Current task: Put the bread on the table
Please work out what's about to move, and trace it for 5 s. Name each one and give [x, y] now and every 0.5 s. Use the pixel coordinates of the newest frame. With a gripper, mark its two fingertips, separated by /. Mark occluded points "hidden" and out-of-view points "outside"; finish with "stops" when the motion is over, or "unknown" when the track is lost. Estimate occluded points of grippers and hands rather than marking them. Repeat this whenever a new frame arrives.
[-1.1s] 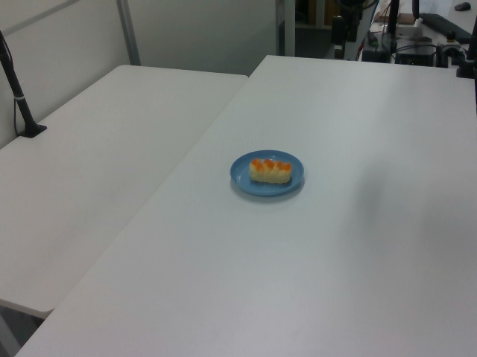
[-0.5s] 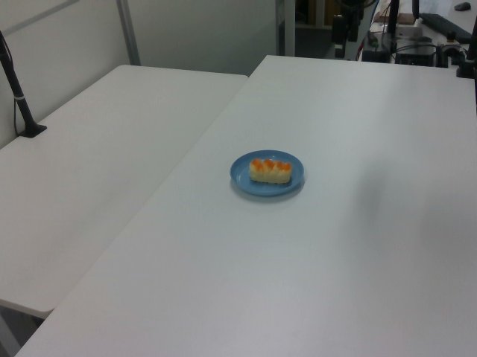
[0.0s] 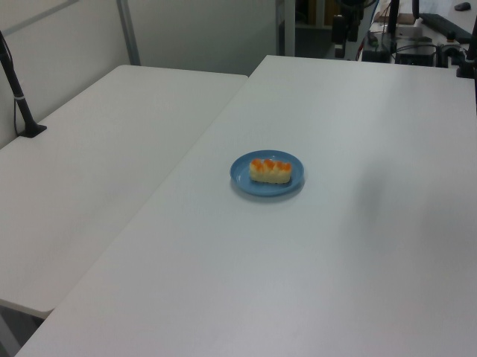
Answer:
yellow bread loaf with orange top: [271, 171] [271, 171] [271, 171] [271, 171] [271, 171] [271, 170] [270, 162] [273, 146] [316, 140] [352, 171] [356, 185]
gripper: [352, 43]/[340, 58] [352, 44]/[340, 59] [340, 57]/[328, 71] [306, 98]/[296, 113] [284, 145]/[275, 162] [276, 163]/[267, 182] [273, 170]/[269, 178] [272, 142]/[267, 150] [318, 141]/[315, 149] [354, 170]/[352, 181] [354, 174]/[352, 195]

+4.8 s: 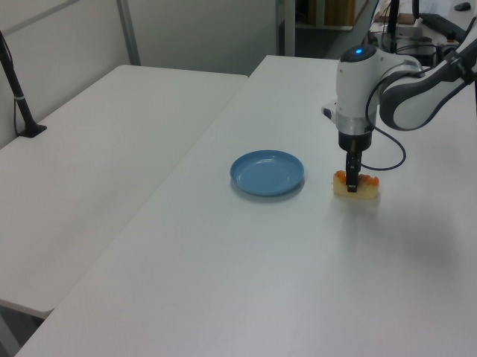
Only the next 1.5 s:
gripper: [354, 174]/[352, 192] [345, 159]/[341, 182] [336, 109]/[329, 130] [347, 71]/[337, 90]

